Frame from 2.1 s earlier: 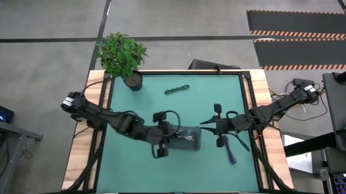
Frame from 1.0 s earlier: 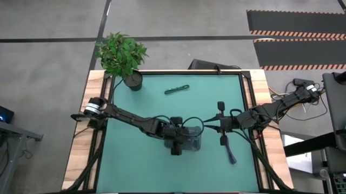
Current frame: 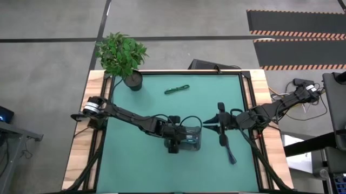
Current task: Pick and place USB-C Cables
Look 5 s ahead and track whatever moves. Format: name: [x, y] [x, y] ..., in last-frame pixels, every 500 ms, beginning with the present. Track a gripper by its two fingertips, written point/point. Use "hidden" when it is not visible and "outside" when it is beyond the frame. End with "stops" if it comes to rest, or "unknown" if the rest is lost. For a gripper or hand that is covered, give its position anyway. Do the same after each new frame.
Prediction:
purple coiled cable: [229, 150] [229, 150] [229, 150] [229, 150] [229, 149] [230, 148] [230, 148] [224, 132] [212, 118] [199, 129] [193, 135]
robot's left gripper: [183, 134]/[183, 138] [175, 132]/[175, 137] [165, 125]/[165, 130] [161, 121]/[160, 126] [159, 120]/[158, 125] [157, 118]/[156, 124] [155, 117]/[154, 122] [156, 120]/[155, 125] [156, 119]/[155, 124] [158, 118]/[157, 122] [158, 117]/[157, 121]
robot's right gripper: [203, 126]/[203, 124] [214, 140]/[214, 140] [233, 153]/[233, 152] [227, 155]/[231, 153] [224, 151]/[230, 149] [224, 151]/[229, 149] [225, 150]/[225, 149] [219, 134]/[219, 134] [209, 112]/[209, 111] [189, 126]/[189, 125] [190, 133]/[190, 133]

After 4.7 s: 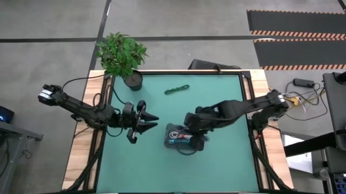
purple coiled cable: [194, 134] [192, 136] [189, 137] [184, 136] [183, 134] stops
robot's left gripper: [158, 118]/[157, 122] [158, 117]/[158, 122] [159, 117]/[158, 121] [158, 117]/[158, 121] [152, 112]/[150, 117] [148, 113]/[147, 117] [148, 111]/[147, 115] [149, 109]/[148, 113] [150, 110]/[149, 114] [152, 112]/[151, 115] [165, 121]/[165, 125]
robot's right gripper: [188, 133]/[188, 132] [188, 134]/[188, 134] [177, 137]/[177, 136] [177, 131]/[177, 131] [179, 129]/[179, 129] [179, 129]/[179, 128] [179, 130]/[179, 130] [178, 131]/[178, 128] [179, 135]/[179, 132] [181, 140]/[181, 138] [177, 146]/[177, 144]

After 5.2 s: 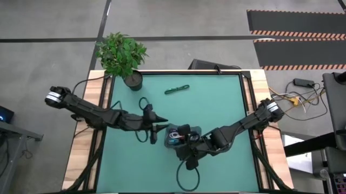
robot's left gripper: [168, 121]/[169, 125] [170, 115]/[171, 119] [171, 109]/[172, 114] [173, 100]/[174, 104] [176, 97]/[176, 100] [176, 84]/[176, 87] [177, 87]/[177, 90] [177, 85]/[177, 88] [175, 86]/[176, 90] [173, 89]/[173, 92] [172, 89]/[172, 89]
robot's right gripper: [174, 148]/[173, 146] [184, 137]/[184, 134] [196, 129]/[196, 127] [199, 127]/[199, 125] stops

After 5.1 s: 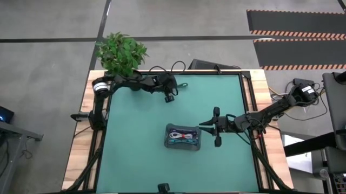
green coiled cable: [175, 87] [185, 97] [177, 121] [172, 126] [173, 126] [175, 126] [182, 128] [184, 126] [185, 125] [187, 125] [188, 124]
robot's left gripper: [172, 88]/[172, 88] [181, 97]/[181, 97] [175, 121]/[175, 121] [174, 126]/[174, 126] [174, 127]/[174, 127] [174, 127]/[174, 127] [182, 129]/[182, 130] [184, 127]/[184, 128] [185, 126]/[185, 126] [185, 126]/[185, 127] [183, 125]/[183, 133]
robot's right gripper: [199, 127]/[199, 125] [198, 130]/[198, 128] [195, 131]/[195, 129] [190, 133]/[190, 130] [186, 130]/[186, 121] [186, 131]/[186, 121] [186, 130]/[187, 120] [187, 129]/[187, 119] [184, 125]/[184, 119] [183, 123]/[183, 122] [185, 123]/[185, 122]

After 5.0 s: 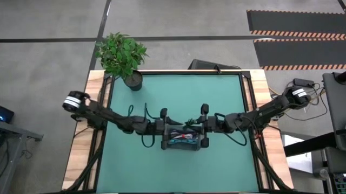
green coiled cable: [188, 124] [189, 124] [190, 130] [190, 138] [187, 139] [185, 141] [184, 142] [183, 144] stops
robot's left gripper: [183, 125]/[183, 133] [170, 116]/[171, 124] [163, 107]/[165, 114] [160, 104]/[162, 112] [159, 104]/[161, 111] [155, 102]/[157, 109] [155, 102]/[157, 110] [155, 102]/[157, 110] [155, 102]/[157, 110] [152, 114]/[152, 122] [144, 119]/[144, 123]
robot's right gripper: [185, 123]/[185, 122] [185, 124]/[185, 123] [188, 131]/[188, 130] [184, 139]/[184, 138] [181, 137]/[181, 136] [180, 138]/[180, 137] [179, 139]/[179, 138] [178, 143]/[178, 142] [178, 142]/[177, 137] [176, 135]/[175, 130] [189, 120]/[189, 117]

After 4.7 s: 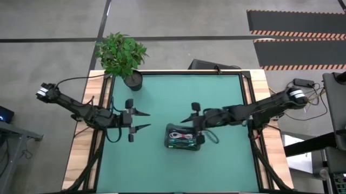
robot's left gripper: [150, 115]/[150, 123] [141, 119]/[141, 120] [136, 118]/[136, 118] [129, 107]/[129, 107] [132, 110]/[132, 110] [135, 113]/[135, 113] stops
robot's right gripper: [180, 127]/[179, 123] [195, 117]/[195, 116] [207, 112]/[207, 112] [217, 100]/[217, 100] [224, 101]/[224, 101] [224, 105]/[224, 105] [220, 105]/[220, 105] stops

